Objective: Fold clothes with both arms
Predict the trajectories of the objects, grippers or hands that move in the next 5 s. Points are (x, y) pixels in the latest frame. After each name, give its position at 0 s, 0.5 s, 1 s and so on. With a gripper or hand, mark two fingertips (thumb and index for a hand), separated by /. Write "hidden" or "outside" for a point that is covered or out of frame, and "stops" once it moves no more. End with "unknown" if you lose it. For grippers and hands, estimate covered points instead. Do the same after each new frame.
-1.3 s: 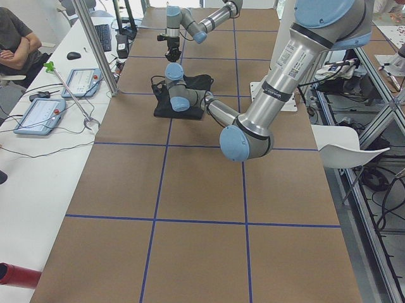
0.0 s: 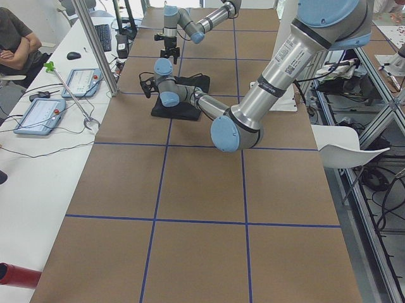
robot's right gripper: (167, 67)/(176, 65) (173, 75)/(181, 71) (179, 81)/(183, 75) (181, 82)/(183, 76) (185, 84)/(185, 79) (186, 85)/(186, 80) (185, 82)/(185, 81) (184, 80)/(184, 80) (180, 73)/(180, 73) (178, 73)/(178, 73) (175, 72)/(175, 72)

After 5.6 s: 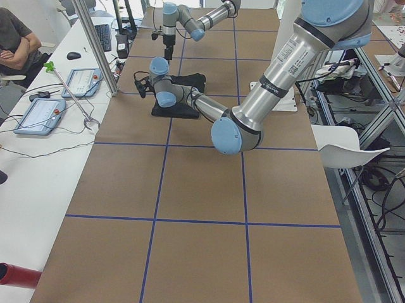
hand on the left: (5, 51)/(1, 54) (5, 51)/(1, 54) (5, 51)/(1, 54) (5, 51)/(1, 54) (5, 51)/(1, 54) (5, 51)/(1, 54) (5, 51)/(1, 54) (5, 51)/(1, 54) (5, 51)/(1, 54) (4, 52)/(1, 56) (10, 56)/(6, 60)
hand on the right: outside outside outside outside outside outside outside outside outside (19, 37)/(24, 36) (29, 45)/(33, 45)
robot's left gripper: (158, 102)/(152, 89) (157, 110)/(154, 94) (148, 137)/(150, 120) (140, 169)/(146, 152) (135, 199)/(144, 180) (137, 216)/(146, 194) (134, 220)/(145, 199) (143, 221)/(154, 201) (151, 219)/(162, 200) (168, 217)/(175, 196) (169, 215)/(177, 194)
robot's right gripper: (168, 64)/(171, 60) (163, 49)/(166, 45) (166, 38)/(168, 32) (175, 27)/(174, 20) (184, 19)/(183, 13) (193, 17)/(193, 11) (197, 15)/(197, 10) (198, 15)/(198, 9) (201, 15)/(201, 10) (205, 15)/(206, 11) (206, 13)/(207, 9)

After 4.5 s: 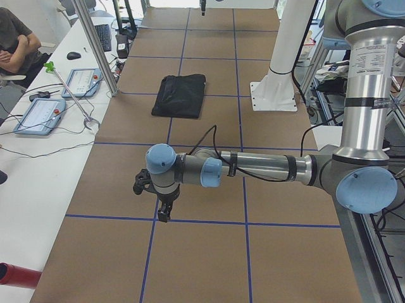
hand on the left: (4, 52)/(1, 56) (9, 56)/(6, 60) (15, 60)/(11, 64) (19, 63)/(15, 67) stops
hand on the right: (19, 37)/(23, 35) (28, 45)/(33, 45) (38, 53)/(43, 55) (44, 58)/(49, 61) stops
robot's right gripper: (205, 15)/(205, 11) (206, 13)/(207, 9) (207, 8)/(207, 3) (207, 1)/outside (206, 1)/outside (206, 1)/outside (205, 1)/outside stops

